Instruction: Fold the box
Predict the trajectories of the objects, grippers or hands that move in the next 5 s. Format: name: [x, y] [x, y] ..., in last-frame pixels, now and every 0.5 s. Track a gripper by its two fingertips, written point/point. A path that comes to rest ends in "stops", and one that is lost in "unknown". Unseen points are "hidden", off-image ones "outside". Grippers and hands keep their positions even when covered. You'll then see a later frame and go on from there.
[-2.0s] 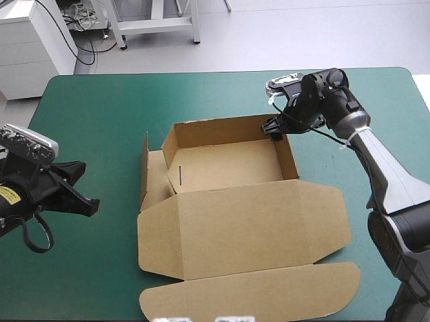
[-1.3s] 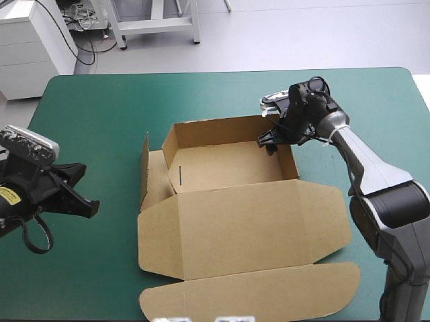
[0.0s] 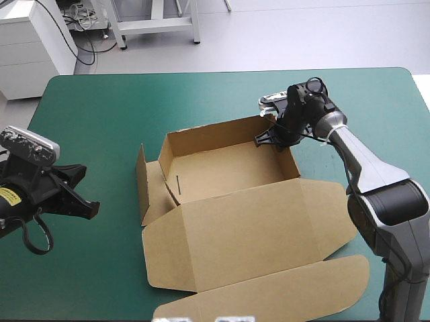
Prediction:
brown cardboard box: [249, 221] [267, 202] [283, 184] [288, 175] [293, 166] [292, 161] [285, 158] [282, 155] [268, 147] [262, 145] [256, 143]
left gripper: [97, 207]/[85, 169] [97, 207]/[85, 168] [98, 202]/[86, 166] [100, 182]/[93, 158] [102, 162]/[101, 151] [119, 147]/[119, 142] [145, 137]/[145, 133] [157, 127]/[157, 123] [155, 118]/[153, 114] [163, 116]/[160, 110] [171, 113]/[167, 106]
right gripper: [279, 150]/[286, 148] [304, 129]/[311, 126] [326, 110]/[333, 108] [339, 104]/[346, 101] [352, 98]/[360, 95] [356, 93]/[364, 90] [353, 90]/[361, 88] [352, 87]/[360, 85] [345, 82]/[353, 80] [326, 82]/[334, 80] [306, 82]/[314, 80]

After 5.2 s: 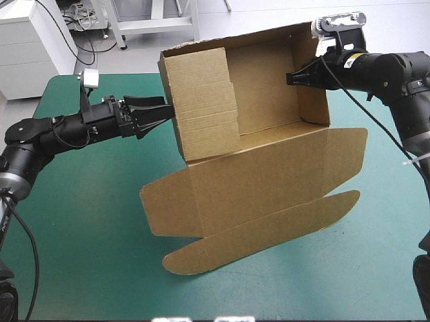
brown cardboard box: [255, 142] [251, 139] [245, 138] [237, 137] [224, 138] [226, 151] [224, 192] [218, 212] [220, 219] [223, 218] [226, 217]
left gripper: [174, 112]/[169, 105] [174, 111]/[165, 101] [185, 105]/[175, 101] [192, 102]/[180, 101] [181, 107]/[170, 104] [170, 119]/[162, 115] [166, 142]/[160, 138] [166, 155]/[160, 152] [169, 160]/[157, 156] [173, 154]/[146, 145] [176, 147]/[135, 135]
right gripper: [300, 82]/[308, 80] [301, 79]/[309, 77] [293, 78]/[301, 76] [283, 77]/[291, 75] [273, 78]/[281, 77] [275, 90]/[283, 88] [274, 120]/[281, 118] [270, 139]/[276, 138] [267, 145]/[279, 143] [262, 142]/[288, 137] [257, 140]/[297, 132]

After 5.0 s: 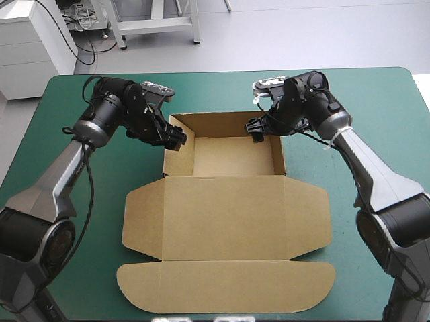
brown cardboard box: [226, 217] [226, 217] [226, 217] [226, 217] [226, 217] [233, 217] [243, 217] [333, 184] [364, 181] [368, 180] [368, 180]
left gripper: [176, 147]/[134, 135] [146, 163]/[117, 142] [116, 179]/[99, 149] [113, 249]/[100, 220] [109, 279]/[98, 248] [107, 282]/[96, 250] [107, 282]/[96, 250] [108, 280]/[97, 248] [111, 279]/[101, 247] [113, 277]/[103, 244] [114, 274]/[104, 240]
right gripper: [257, 140]/[298, 131] [265, 133]/[307, 124] [272, 127]/[317, 116] [266, 133]/[309, 123] [258, 149]/[294, 140] [264, 149]/[287, 143] [275, 142]/[283, 140] [383, 118]/[390, 117] [425, 130]/[427, 130] [417, 124]/[429, 130] [428, 94]/[429, 101]

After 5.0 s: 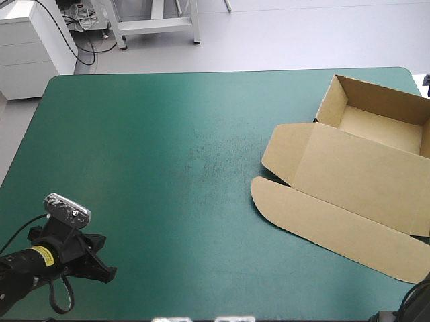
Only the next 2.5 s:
left gripper: [114, 274]/[104, 240] [115, 269]/[105, 235] [115, 268]/[105, 233] [115, 267]/[105, 232] [116, 266]/[106, 231] [116, 279]/[107, 244]
right gripper: [429, 94]/[429, 101] [427, 82]/[429, 81] [381, 107]/[394, 98] [334, 133]/[356, 116] [321, 176]/[342, 155] [336, 241]/[352, 212]

